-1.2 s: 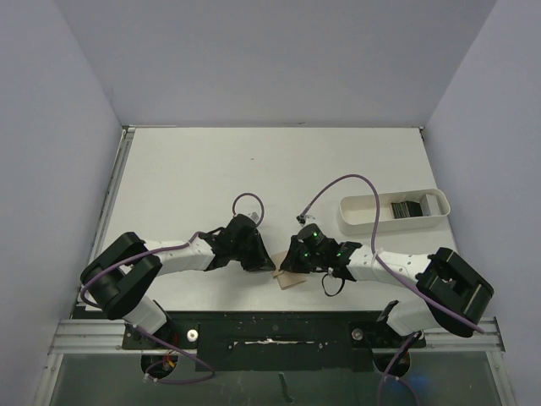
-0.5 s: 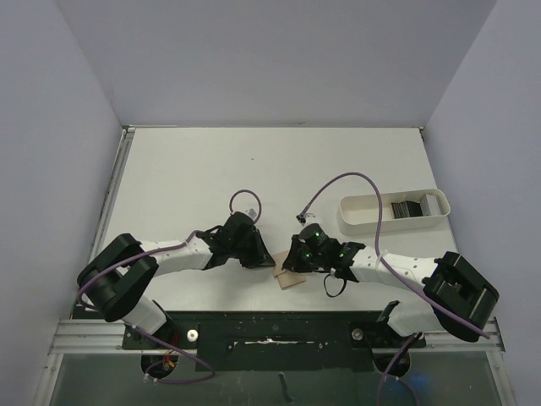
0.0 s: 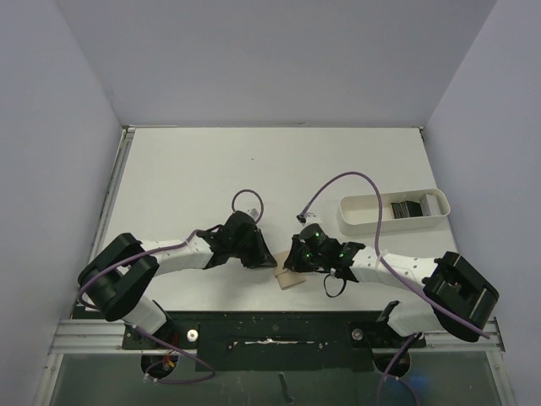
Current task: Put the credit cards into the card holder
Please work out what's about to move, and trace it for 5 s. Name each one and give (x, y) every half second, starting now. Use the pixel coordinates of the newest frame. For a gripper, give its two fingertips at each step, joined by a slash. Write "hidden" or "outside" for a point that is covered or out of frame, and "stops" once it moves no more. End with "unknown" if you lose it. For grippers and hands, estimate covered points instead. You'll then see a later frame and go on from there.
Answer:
robot's left gripper: (275, 264)/(276, 263) (280, 266)/(281, 266) (281, 267)/(281, 267) (282, 266)/(283, 266) (284, 266)/(284, 266) stops

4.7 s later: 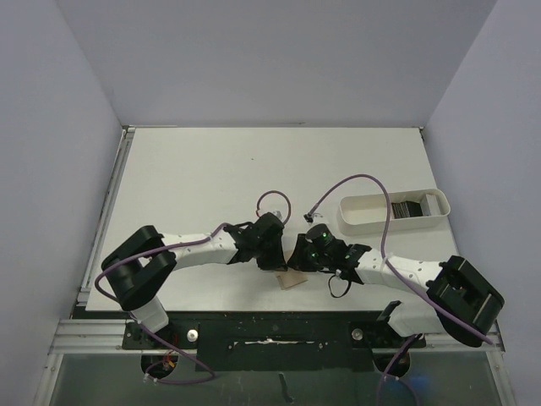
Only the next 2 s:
robot's left gripper: (286, 269)/(286, 269) (286, 269)/(286, 269) (271, 247)/(278, 246) (238, 211)/(257, 206) (221, 226)/(240, 221)
robot's right gripper: (288, 263)/(290, 263) (290, 265)/(291, 265) (291, 247)/(305, 247) (311, 219)/(339, 220) (324, 222)/(352, 225)

